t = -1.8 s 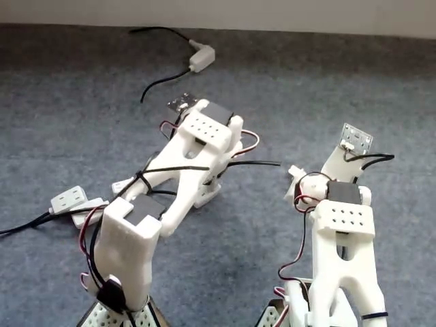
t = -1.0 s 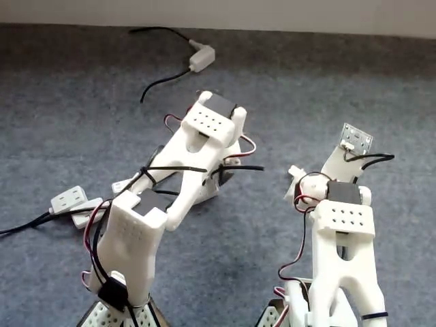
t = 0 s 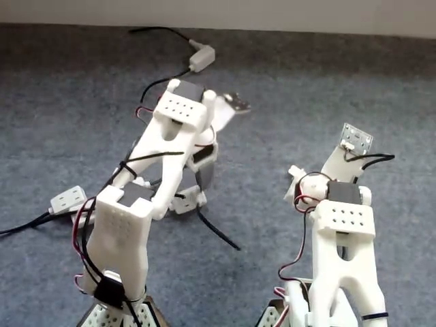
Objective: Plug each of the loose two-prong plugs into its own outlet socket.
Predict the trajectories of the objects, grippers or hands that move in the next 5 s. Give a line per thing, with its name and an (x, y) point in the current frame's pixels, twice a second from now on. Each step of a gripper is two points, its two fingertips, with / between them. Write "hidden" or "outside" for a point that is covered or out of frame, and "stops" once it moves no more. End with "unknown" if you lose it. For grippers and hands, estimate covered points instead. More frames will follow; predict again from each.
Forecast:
white outlet socket with black cord: (185, 200) (189, 208) (189, 208) (189, 208) (190, 207) (199, 183) (210, 132) (206, 87) (207, 80) stops
white two-prong plug with black cord: (202, 203) (206, 227) (206, 227) (206, 227) (208, 224) (221, 197) (235, 144) (234, 94) (227, 87) stops
left gripper: (187, 174)/(204, 191) (178, 153)/(194, 173) (173, 190)/(181, 212) (179, 202)/(187, 226) (188, 202)/(196, 222) (196, 178)/(203, 194) (205, 127)/(214, 143) (200, 82)/(211, 96) (198, 76)/(211, 92) (163, 84)/(183, 101) (111, 79)/(138, 93)
right gripper: (315, 198)/(300, 202) (315, 198)/(300, 202) (315, 198)/(300, 202) (315, 198)/(300, 203) (318, 199)/(303, 203) (320, 199)/(305, 204) (320, 199)/(305, 204) (320, 199)/(305, 204) (318, 203)/(303, 208) (317, 205)/(302, 210) (316, 208)/(301, 212)

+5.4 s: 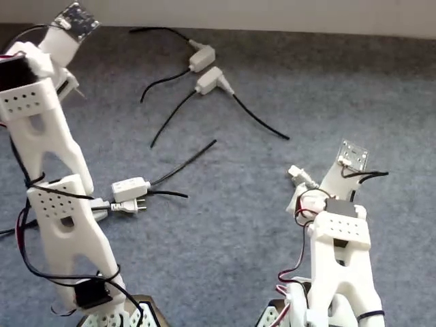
white six-slot outlet socket with black cord: (67, 200) (67, 200) (67, 200) (63, 201) (56, 202) (49, 207) (46, 208) (45, 208) (44, 207) (43, 189) (41, 185)
white outlet socket with black cord: (131, 189) (131, 189) (131, 189) (131, 189) (131, 189) (131, 189) (131, 189) (131, 189) (131, 189) (128, 181) (127, 180)
left gripper: (58, 85)/(86, 98) (20, 109)/(48, 121) (35, 145)/(61, 159) (43, 170)/(66, 183) (47, 186)/(67, 198) (36, 197)/(55, 210) (26, 196)/(45, 209) (29, 203)/(45, 219) (33, 203)/(47, 223) (33, 187)/(45, 206) (31, 180)/(44, 196)

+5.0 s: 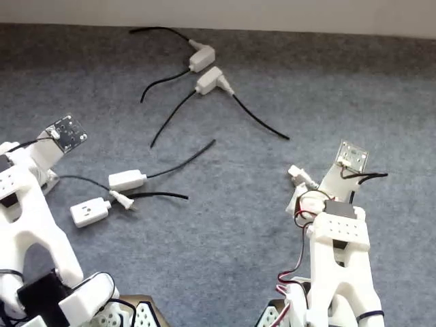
white six-slot outlet socket with black cord: (41, 185) (41, 184) (42, 182) (41, 178) (72, 140) (168, 169) (217, 184) (226, 188) stops
white two-prong plug with black cord: (121, 199) (121, 199) (122, 200) (111, 191) stops
left gripper: (31, 180)/(44, 196) (33, 180)/(50, 198) (35, 179)/(56, 200) (34, 174)/(47, 190) (63, 136)/(74, 152) (159, 165)/(169, 182) (208, 179)/(220, 194) (206, 163)/(228, 177) (160, 143)/(190, 152) (128, 142)/(161, 147) (119, 145)/(152, 150)
right gripper: (315, 210)/(300, 215) (315, 210)/(300, 215) (315, 210)/(300, 215) (315, 210)/(300, 215) (315, 210)/(300, 215) (336, 207)/(323, 212) (349, 208)/(337, 214) (337, 199)/(323, 203) (316, 190)/(298, 193) (309, 198)/(291, 202) (312, 197)/(294, 202)

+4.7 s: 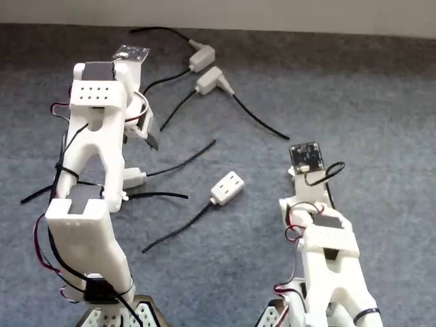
white two-prong plug with black cord: (306, 195) (307, 194) (308, 194) (308, 193) (308, 193) (309, 193) (291, 175) (242, 155) (176, 137) (161, 132) (167, 135)
left gripper: (125, 144)/(157, 150) (115, 146)/(148, 150) (105, 147)/(139, 150) (101, 151)/(134, 154) (101, 152)/(134, 155) (101, 152)/(134, 155) (56, 148)/(91, 150) (15, 157)/(43, 157) (1, 177)/(31, 177) (11, 180)/(46, 181) (25, 176)/(60, 177)
right gripper: (310, 204)/(292, 209) (313, 192)/(295, 196) (317, 180)/(298, 184) (322, 183)/(302, 188) (316, 191)/(298, 196) (314, 191)/(302, 196) (296, 172)/(284, 175) (247, 152)/(235, 154) (182, 136)/(170, 134) (166, 130)/(152, 126) (170, 130)/(152, 125)

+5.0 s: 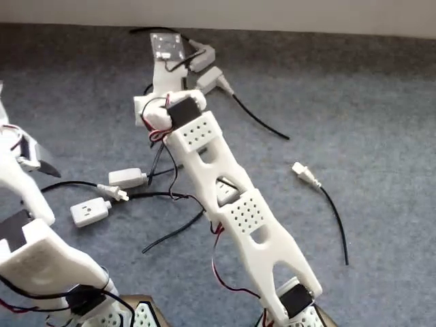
white two-prong plug with black cord: (168, 135) (169, 136) (169, 136) (169, 136) (173, 138) (179, 135) (185, 132) (184, 180) (152, 242) (153, 251) (151, 252)
left gripper: (26, 176)/(61, 176) (82, 162)/(115, 168) (145, 154)/(173, 164) (165, 134)/(192, 140) (170, 138)/(191, 147) (175, 133)/(188, 141) (180, 131)/(193, 139) (180, 176)/(191, 185) (149, 237)/(161, 248) (151, 246)/(163, 258) (150, 248)/(162, 260)
right gripper: (170, 130)/(152, 125) (246, 100)/(228, 102) (346, 83)/(328, 82) (375, 94)/(358, 91) (373, 102)/(357, 100) (374, 103)/(358, 101) (376, 105)/(360, 102) (375, 111)/(359, 108) (374, 129)/(361, 127) (386, 135)/(373, 131) (388, 136)/(375, 132)

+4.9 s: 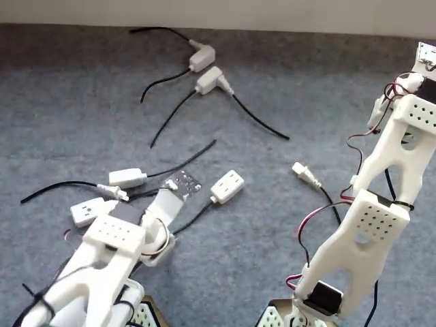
white two-prong plug with black cord: (151, 252) (151, 253) (151, 253) hidden hidden hidden hidden hidden hidden (170, 247) (172, 246)
left gripper: (149, 248)/(161, 260) (151, 250)/(165, 262) (151, 252)/(166, 265) (157, 248)/(183, 263) (160, 249)/(190, 263) (158, 245)/(195, 254) (163, 249)/(194, 265) (164, 254)/(191, 275) (164, 250)/(191, 271) (165, 242)/(188, 259) (169, 237)/(186, 254)

